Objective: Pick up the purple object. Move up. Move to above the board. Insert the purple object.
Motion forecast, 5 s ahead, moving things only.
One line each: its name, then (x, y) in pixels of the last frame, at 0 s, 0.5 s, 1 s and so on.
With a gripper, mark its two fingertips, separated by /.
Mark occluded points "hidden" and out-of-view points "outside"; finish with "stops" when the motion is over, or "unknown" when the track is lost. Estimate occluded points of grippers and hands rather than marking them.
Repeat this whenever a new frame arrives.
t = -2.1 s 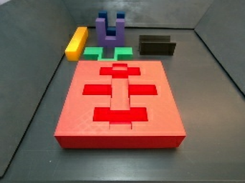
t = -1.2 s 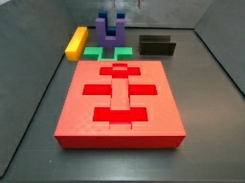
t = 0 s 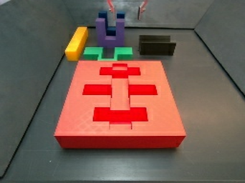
purple U-shaped block: (110, 33) (110, 33) (112, 33) (115, 33) (116, 32) (116, 28) (116, 24) (117, 15) hidden hidden hidden
gripper: (138, 19)/(115, 19) (137, 22)/(114, 22) (136, 28)/(113, 27) (129, 28)/(119, 28) (131, 28)/(121, 28) (131, 28)/(121, 28) (131, 22)/(121, 23) outside outside outside outside

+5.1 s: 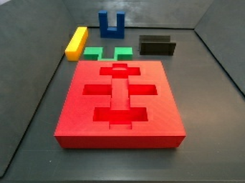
purple U-shaped block: hidden (105, 2) (123, 28) (142, 69) (134, 82) (127, 90) (125, 94) (124, 94) (123, 95) (121, 102) (121, 110)
gripper: outside outside (160, 15)/(134, 15) (180, 59)/(153, 59) (164, 76)/(140, 76) (161, 83)/(137, 83) (159, 87)/(136, 87) (159, 85)/(136, 85) (155, 88)/(132, 88) (153, 95)/(131, 95) (149, 106)/(129, 106)

